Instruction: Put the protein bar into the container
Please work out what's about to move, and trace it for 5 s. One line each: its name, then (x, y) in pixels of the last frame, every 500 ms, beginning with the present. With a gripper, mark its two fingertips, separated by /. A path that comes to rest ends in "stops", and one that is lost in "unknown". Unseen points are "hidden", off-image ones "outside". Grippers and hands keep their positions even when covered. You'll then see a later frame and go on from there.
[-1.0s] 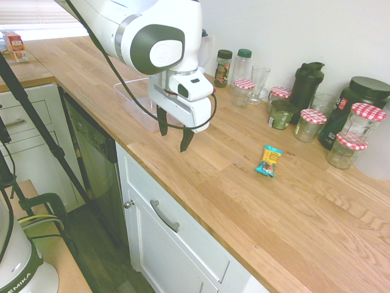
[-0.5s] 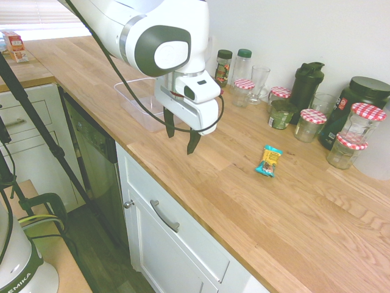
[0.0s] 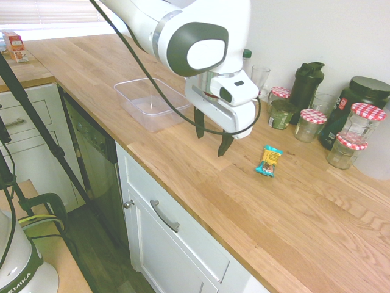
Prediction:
gripper: (220, 154)/(201, 137) (254, 158)/(234, 140) (270, 167)/(249, 150) (274, 171)/(253, 155) (281, 165)/(258, 151) (283, 162)/(258, 151) (281, 158)/(255, 150) (283, 161)/(257, 153) (283, 161)/(257, 153) (277, 160)/(259, 155) (272, 159)/(264, 156)

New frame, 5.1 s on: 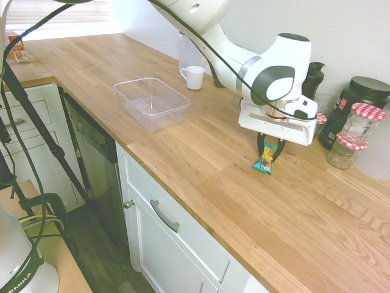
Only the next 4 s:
yellow and teal protein bar: (266, 159) (255, 147) (211, 116) (168, 102) (164, 100) (159, 99) (158, 103) (159, 109) (159, 116)
gripper: (273, 159)/(264, 156) (260, 143)/(250, 140) (216, 113)/(206, 111) (172, 99)/(163, 98) (157, 90)/(149, 90) (164, 95)/(157, 95) (164, 100)/(156, 101) (164, 101)/(157, 101) (167, 81)/(152, 79)

